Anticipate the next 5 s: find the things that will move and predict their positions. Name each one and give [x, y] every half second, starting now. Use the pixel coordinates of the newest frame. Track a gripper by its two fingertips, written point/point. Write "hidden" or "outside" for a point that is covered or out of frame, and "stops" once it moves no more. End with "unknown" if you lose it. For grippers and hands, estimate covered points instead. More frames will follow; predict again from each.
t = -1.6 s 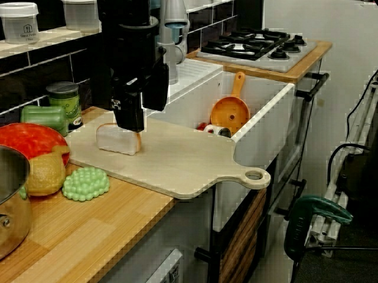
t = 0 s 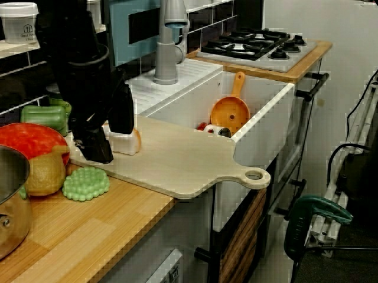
salmon sushi toy: [119, 139] [120, 138] [122, 137] [122, 134] [116, 132] [110, 131] [107, 131] stops
black robot gripper: [99, 162]/[122, 133] [109, 158]/[131, 130] [119, 155]/[139, 128] [127, 156]/[146, 128] [129, 157]/[148, 129] [130, 157]/[148, 129] [125, 152]/[146, 126] [113, 139]/[142, 117] [113, 135]/[146, 116] [115, 132]/[152, 116] [119, 130]/[156, 116]

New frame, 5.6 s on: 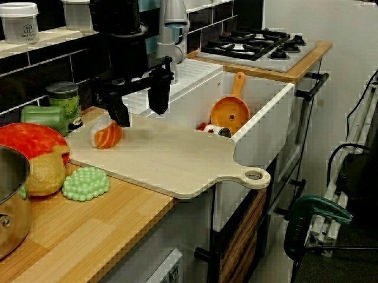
black robot gripper: [124, 126]/[159, 113] [117, 116]/[155, 103] [112, 110]/[151, 98] [108, 110]/[146, 99] [93, 105]/[134, 91] [91, 112]/[132, 99] [90, 119]/[130, 107] [88, 123]/[128, 111] [86, 124]/[127, 112] [84, 124]/[125, 113] [82, 124]/[123, 114]

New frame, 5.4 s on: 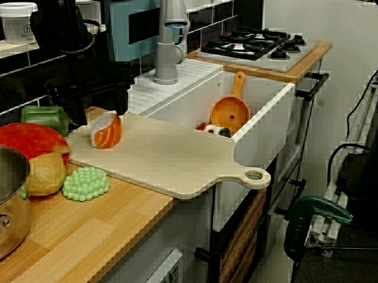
salmon sushi toy: [107, 131] [108, 131] [109, 131] [112, 130] [114, 129] [115, 126] [115, 124] [114, 122] [113, 120] [127, 114] [142, 109]
black robot gripper: [81, 124]/[121, 114] [85, 129]/[125, 119] [90, 133]/[128, 123] [94, 136]/[130, 126] [99, 138]/[132, 130] [100, 136]/[133, 125] [100, 135]/[133, 122] [98, 135]/[132, 120] [96, 134]/[131, 117] [109, 128]/[145, 113] [123, 123]/[160, 109]

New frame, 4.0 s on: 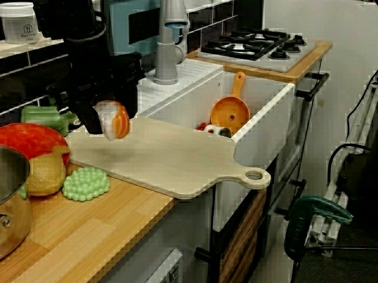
salmon sushi toy: [113, 120] [127, 114] [142, 109] [156, 109] [170, 108] [184, 108] [201, 107] [218, 107] [216, 108] [211, 111] [205, 113]
black robot gripper: [96, 134]/[131, 117] [109, 128]/[145, 113] [123, 123]/[160, 109] [137, 122]/[175, 109] [152, 121]/[189, 109] [167, 120]/[204, 110] [183, 118]/[220, 110] [200, 116]/[236, 110] [199, 118]/[234, 111] [194, 120]/[227, 113] [188, 123]/[221, 115]

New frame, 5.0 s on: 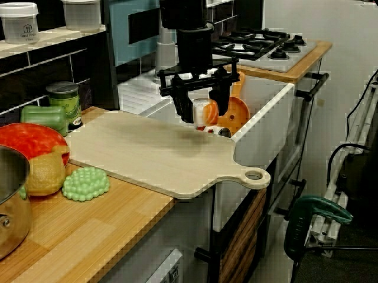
salmon sushi toy: [205, 113] [200, 119] [194, 125] [189, 132] [189, 140] [190, 149] [190, 154] stops
black robot gripper: [188, 123]/[221, 115] [180, 125]/[214, 116] [172, 127]/[206, 117] [164, 129]/[199, 118] [159, 128]/[195, 115] [154, 126]/[191, 112] [144, 126]/[181, 111] [126, 128]/[163, 113] [107, 130]/[145, 115] [92, 127]/[132, 115] [79, 126]/[120, 115]

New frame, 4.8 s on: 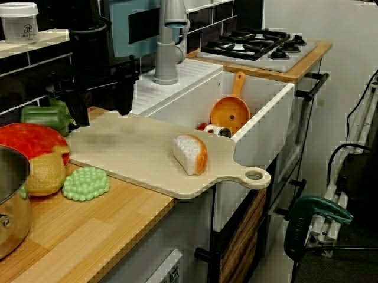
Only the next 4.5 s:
bumpy green toy vegetable: [86, 184] [86, 184] [86, 184] [86, 184] [86, 184] [86, 184] [86, 184] [87, 184] [92, 184] [96, 184]
black robot gripper: [83, 126]/[124, 114] [73, 127]/[114, 115] [62, 129]/[103, 116] [52, 131]/[93, 118] [39, 136]/[83, 124] [26, 142]/[73, 129] [30, 147]/[77, 134] [37, 153]/[84, 139] [45, 157]/[90, 143] [52, 160]/[94, 146]

